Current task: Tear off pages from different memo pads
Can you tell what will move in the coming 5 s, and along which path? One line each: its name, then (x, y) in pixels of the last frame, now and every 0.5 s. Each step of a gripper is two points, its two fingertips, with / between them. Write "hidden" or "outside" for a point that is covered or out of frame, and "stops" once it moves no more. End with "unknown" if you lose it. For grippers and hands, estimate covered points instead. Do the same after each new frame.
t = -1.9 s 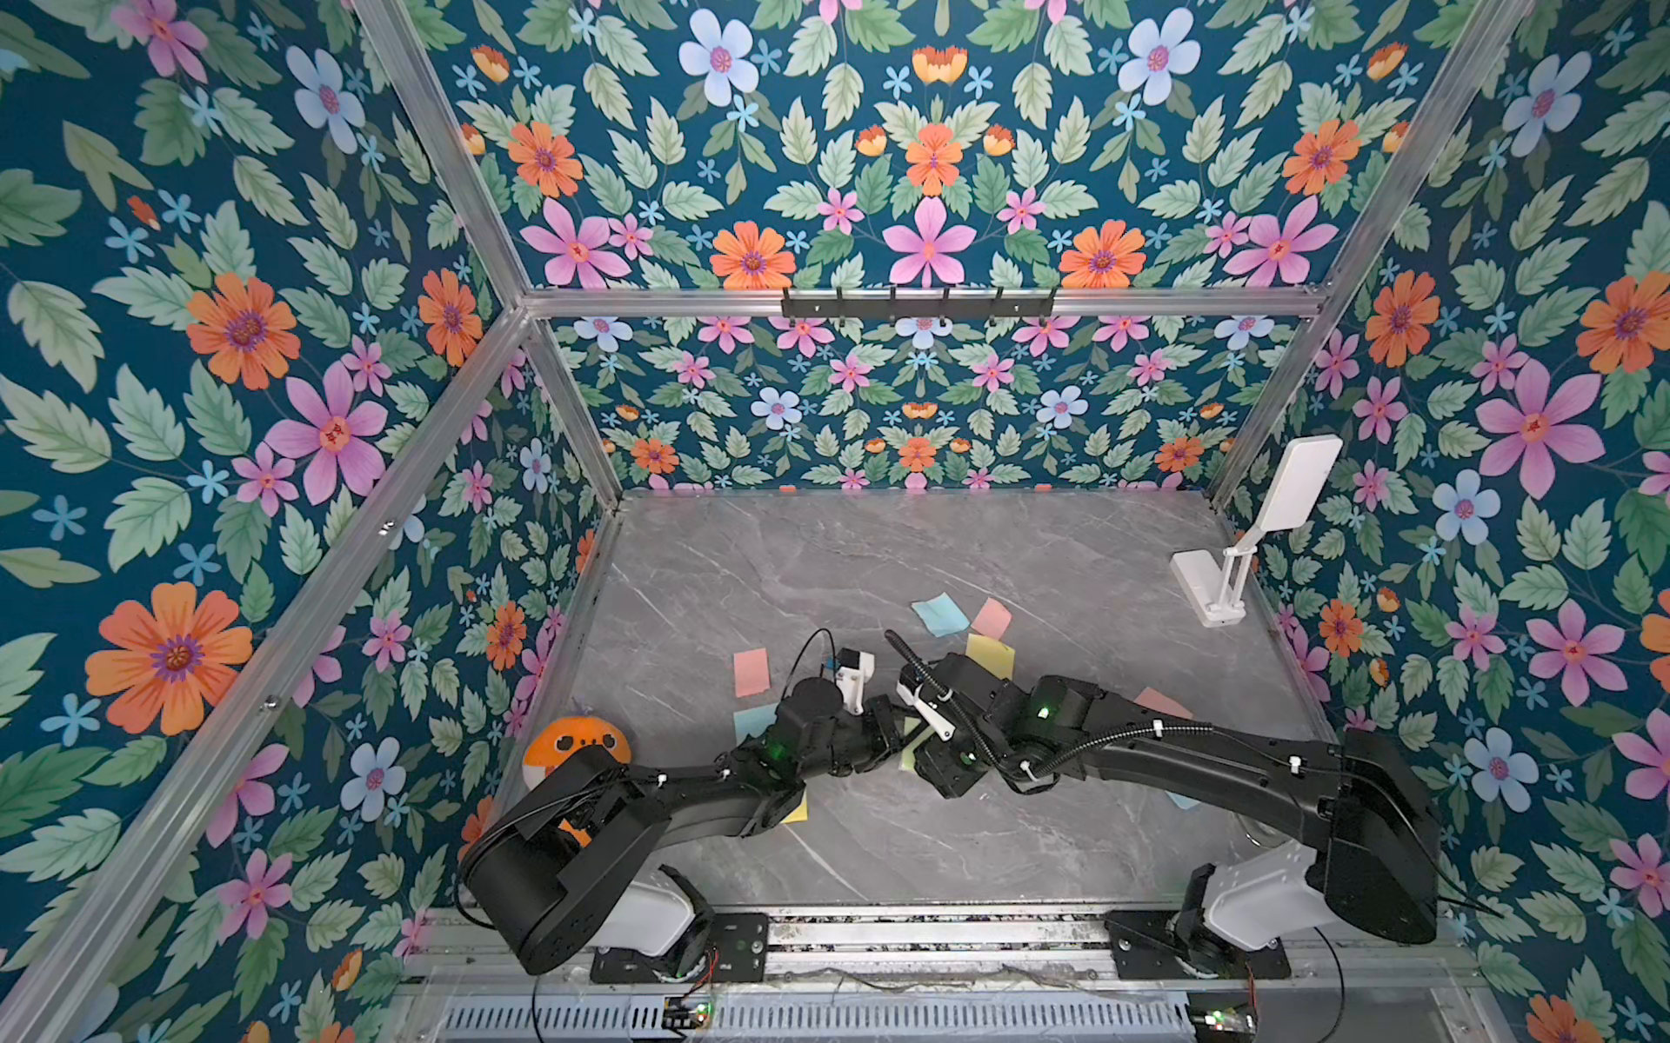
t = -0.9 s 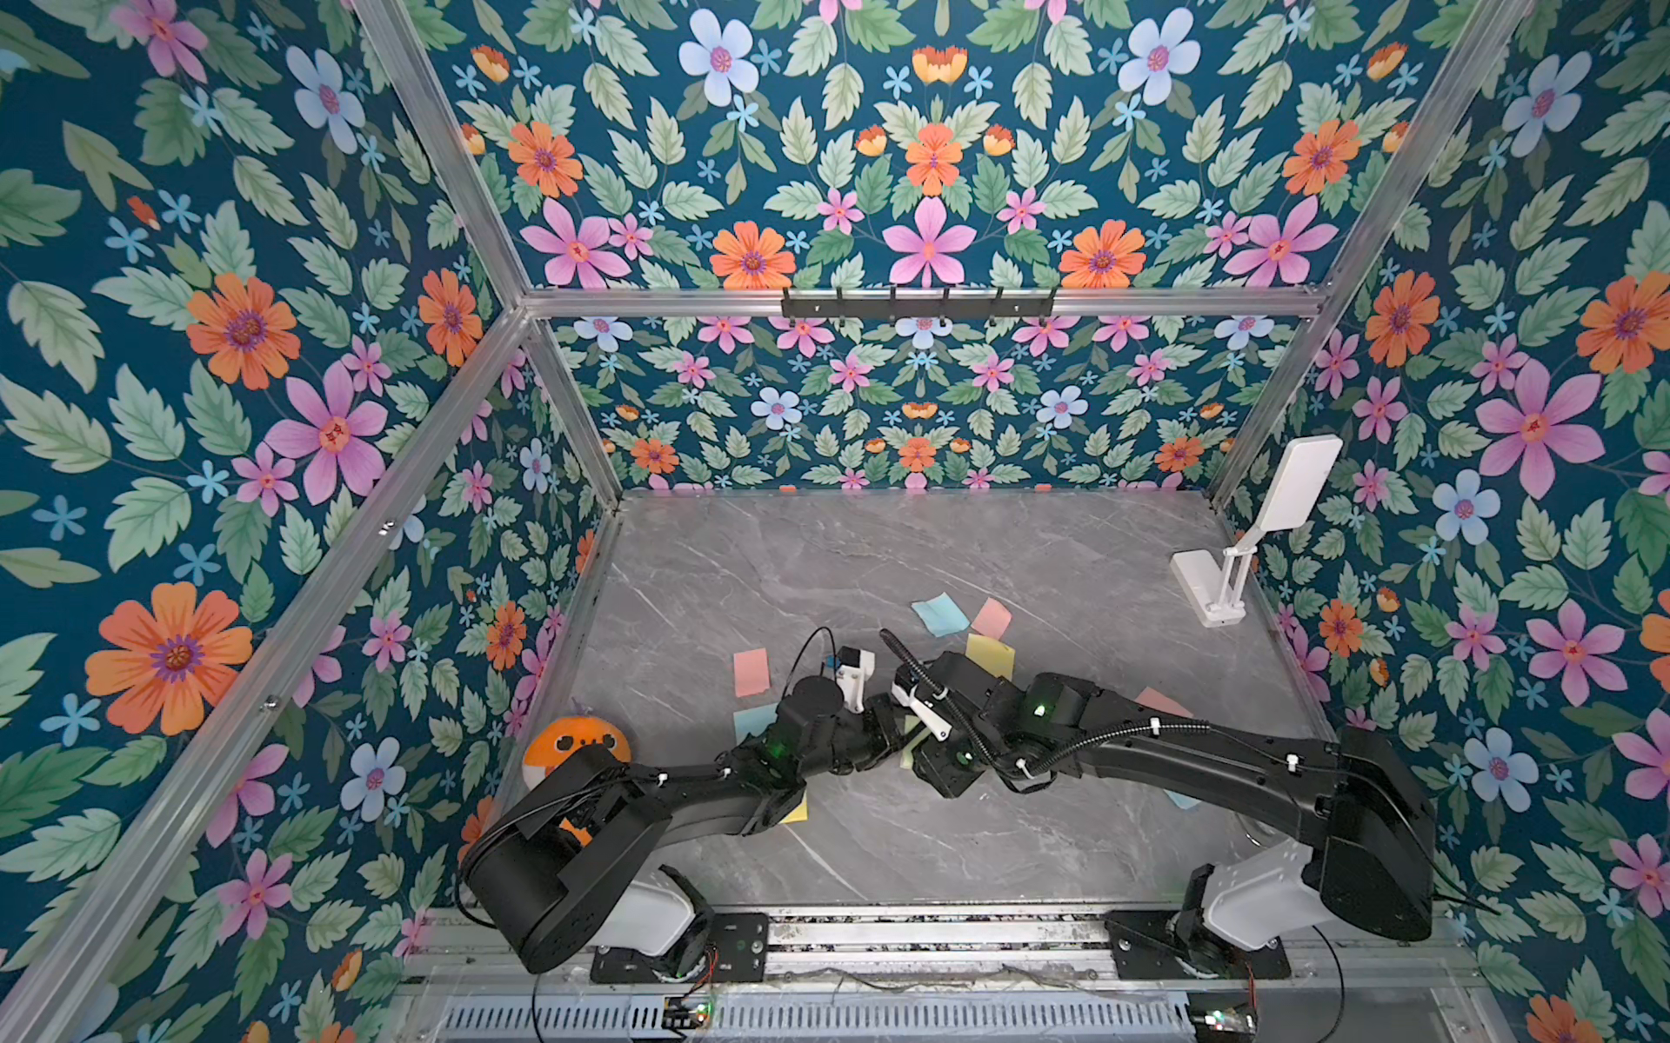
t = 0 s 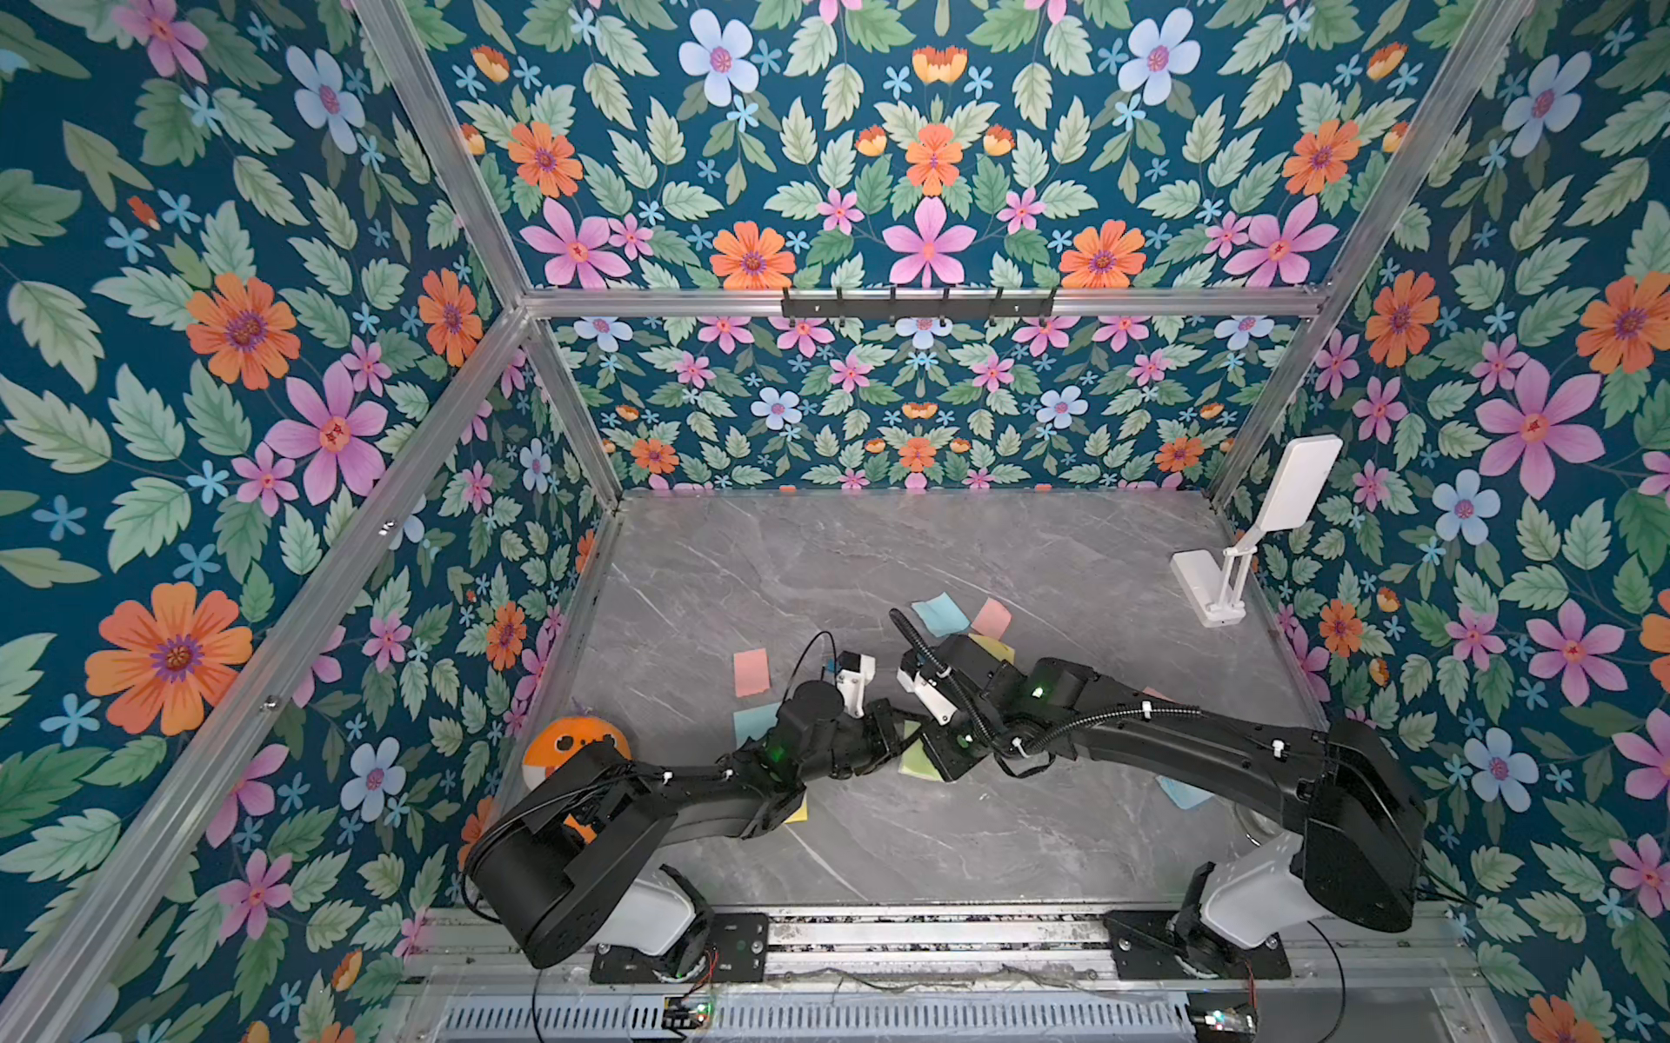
right gripper: (921, 738)/(932, 756) (919, 738)/(930, 754) (916, 738)/(929, 752) (922, 736)/(935, 751) (911, 745)/(924, 761) (890, 761)/(903, 777) stops

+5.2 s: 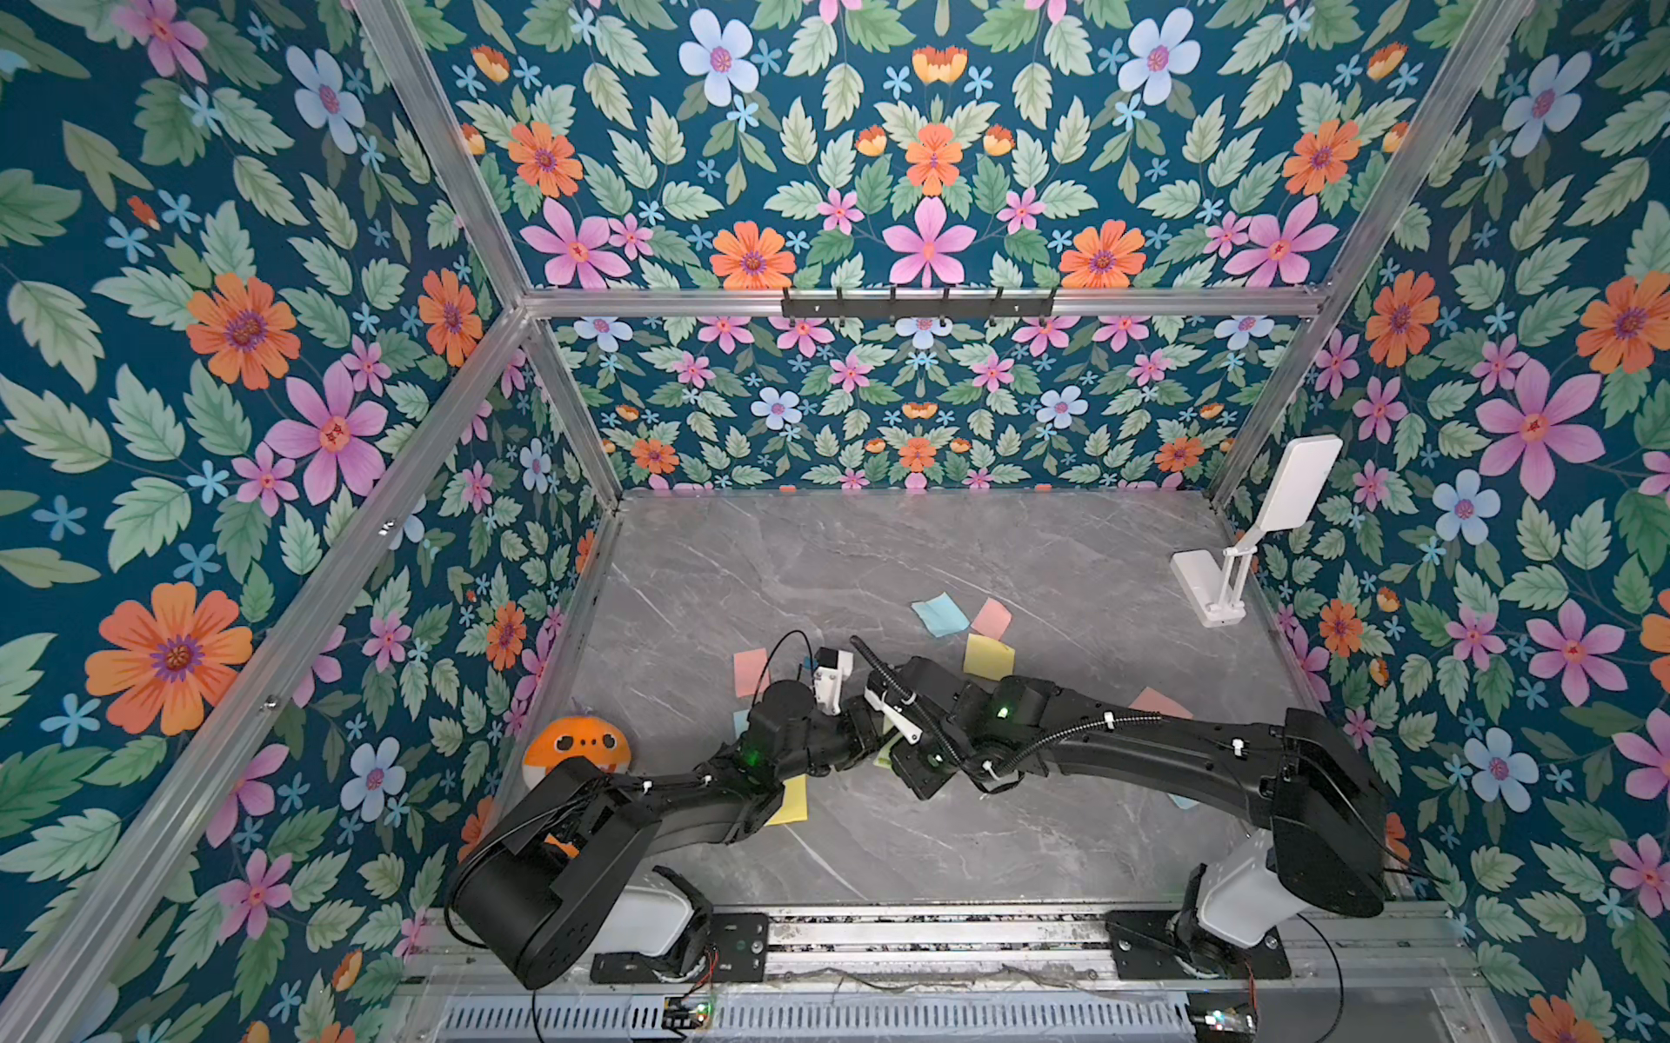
right gripper: (890, 754)/(900, 769) (892, 751)/(903, 767) (887, 751)/(898, 769) (885, 754)/(895, 772) (892, 748)/(903, 767) (900, 743)/(911, 761) (921, 730)/(932, 748) (926, 733)/(939, 751) (929, 751)/(942, 767) (905, 759)/(918, 777) (911, 754)/(921, 772)

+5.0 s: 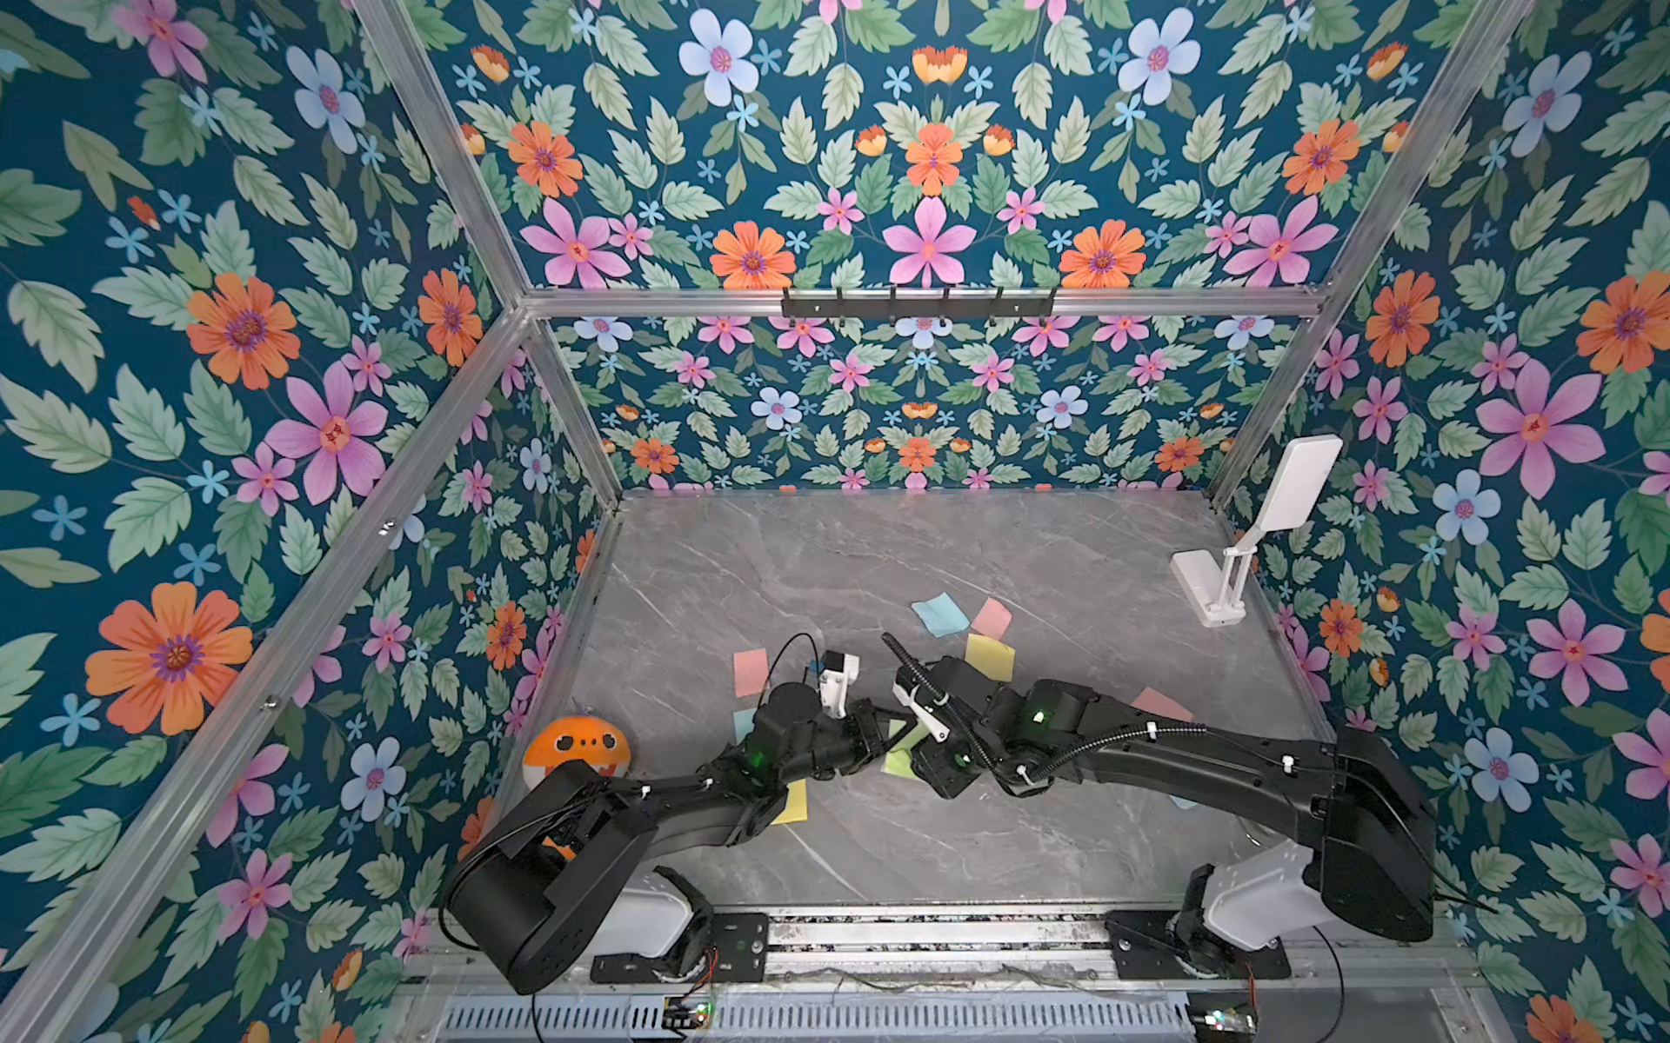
green memo pad: (911, 754) (911, 754) (911, 754) (911, 754) (911, 753) (913, 751) (918, 748) (935, 756) (950, 767) stops
left gripper: (916, 720)/(905, 733) (916, 720)/(905, 735) (916, 720)/(905, 736) (916, 721)/(905, 737) (916, 722)/(906, 738) (918, 722)/(908, 738) (921, 717)/(911, 733) (940, 722)/(929, 738) (956, 733)/(943, 748) stops
right gripper: (911, 754)/(921, 772) (905, 755)/(917, 774) (902, 758)/(915, 776) (901, 761)/(914, 778) (901, 764)/(914, 779) (905, 761)/(916, 777) (911, 751)/(924, 769) (946, 759)/(959, 775) stops

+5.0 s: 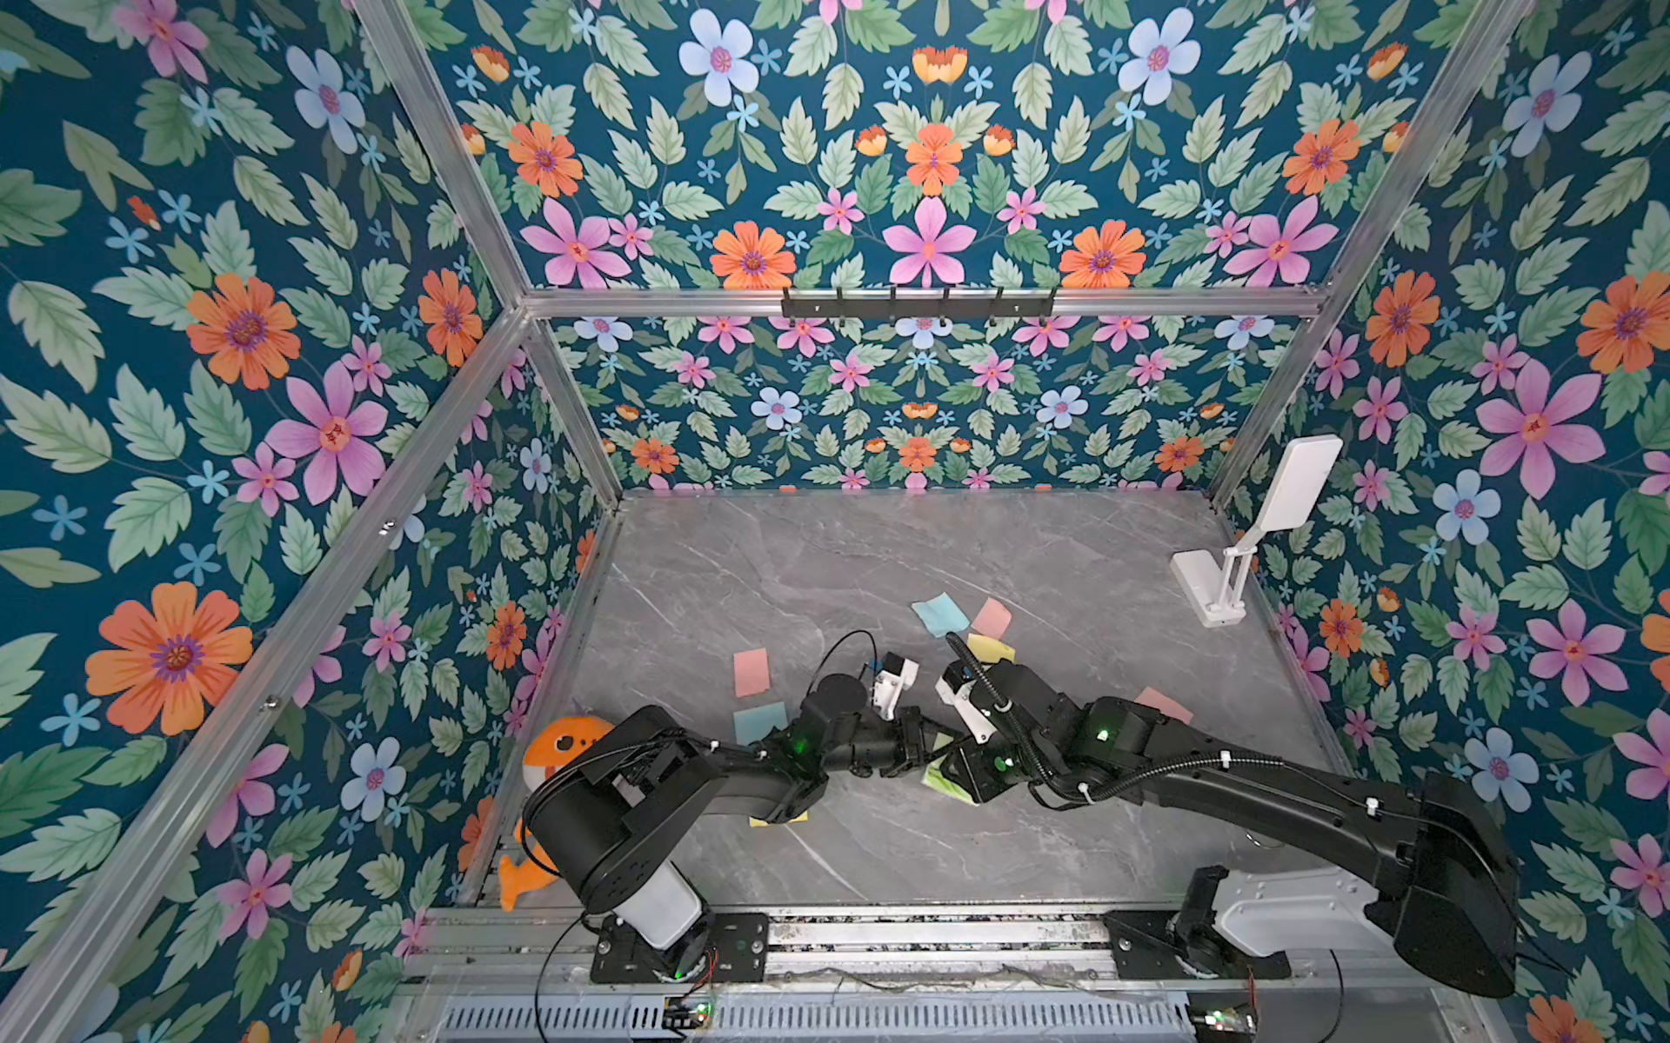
left gripper: (960, 735)/(947, 748) (962, 734)/(949, 748) (961, 734)/(948, 748) (961, 735)/(948, 749) (956, 735)/(943, 751) (950, 735)/(939, 751) (950, 730)/(939, 745) (950, 724)/(939, 740) (949, 719)/(938, 735) (943, 715)/(932, 733) (937, 711)/(926, 731)

